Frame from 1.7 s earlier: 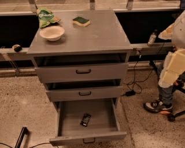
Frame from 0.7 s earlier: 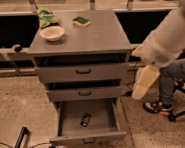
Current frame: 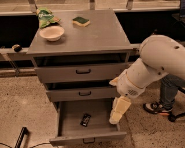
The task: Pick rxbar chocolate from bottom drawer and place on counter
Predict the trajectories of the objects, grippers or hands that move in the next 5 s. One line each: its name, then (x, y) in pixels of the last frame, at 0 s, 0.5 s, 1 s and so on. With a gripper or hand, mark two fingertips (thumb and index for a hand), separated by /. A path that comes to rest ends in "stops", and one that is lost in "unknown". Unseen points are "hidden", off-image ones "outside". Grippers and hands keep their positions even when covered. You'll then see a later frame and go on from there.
robot gripper: (110, 83)/(112, 123) (97, 85)/(100, 124) (84, 88)/(87, 126) (74, 87)/(77, 124) (71, 87)/(74, 124) (80, 94)/(79, 128) (87, 101)/(83, 132) (91, 105)/(87, 135) (91, 107)/(88, 136) (92, 108)/(90, 135) (94, 106)/(92, 132)
human hand on the right: outside outside outside (183, 78)/(184, 83) (180, 77)/(182, 82) (178, 76)/(180, 81) (177, 75)/(179, 81) (177, 75)/(178, 80) (178, 76)/(175, 78) (177, 61)/(175, 62) outside

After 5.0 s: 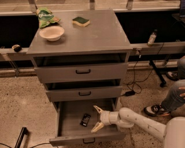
robot gripper: (94, 106)/(92, 132) (93, 108)/(89, 132) (91, 109)/(87, 131) (90, 109)/(84, 131) (88, 110)/(82, 131) (88, 110)/(81, 130) (89, 111)/(82, 130) (89, 111)/(82, 130) (87, 113)/(82, 128) (86, 116)/(82, 125) (85, 117)/(82, 124)

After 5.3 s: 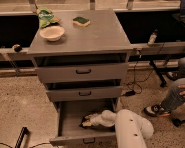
robot gripper: (85, 118)/(82, 124) (85, 112)/(85, 115) (87, 110)/(87, 112) (89, 108)/(89, 110) (90, 109)/(90, 111) (91, 111)/(88, 118) (93, 110)/(86, 128) (91, 110)/(85, 131) (89, 112)/(83, 130) (86, 115)/(82, 129) (85, 117)/(82, 128)
human hand on the left: (178, 87)/(179, 94) (178, 87)/(179, 94) (171, 93)/(160, 92) (177, 98)/(180, 102) (182, 97)/(184, 101) (177, 91)/(179, 96) (174, 86)/(177, 91) (175, 82)/(176, 88) (175, 75)/(174, 83) (175, 71)/(172, 80) (175, 71)/(171, 80)
human hand on the right: outside outside outside outside outside outside (181, 51)/(177, 53) outside outside (182, 61)/(181, 65) (182, 61)/(181, 65)

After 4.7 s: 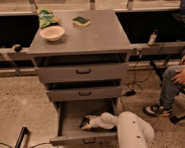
black rxbar chocolate bar: (85, 123) (85, 123) (84, 121) (85, 118) (91, 114) (97, 109) (98, 103) (101, 93) (107, 79) (111, 66) (111, 52)
robot gripper: (85, 116)/(82, 128) (85, 117)/(82, 127) (84, 115)/(81, 126) (84, 112)/(82, 123) (90, 107)/(88, 120) (95, 102)/(93, 116) (96, 94)/(94, 110) (98, 85)/(96, 100) (105, 71)/(103, 87) (109, 57)/(107, 73) (109, 43)/(107, 59)
human hand on the left: (175, 71)/(171, 80) (175, 71)/(171, 80) (174, 71)/(171, 80) (174, 71)/(171, 79) (175, 71)/(172, 80) (176, 71)/(172, 80) (175, 71)/(172, 80) (175, 71)/(172, 80) (175, 71)/(172, 80) (176, 74)/(174, 82) (179, 82)/(180, 89)

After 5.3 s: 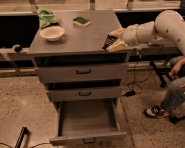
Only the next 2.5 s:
black rxbar chocolate bar: (110, 43) (104, 36) (100, 35) (97, 37) (97, 41) (98, 41)
robot gripper: (109, 34)/(106, 50) (106, 28)/(101, 41) (102, 28)/(96, 39) (98, 31)/(92, 41) (97, 34)/(91, 44) (107, 31)/(101, 49)
human hand on the left: (180, 87)/(184, 93) (179, 75)/(173, 84) outside outside outside outside

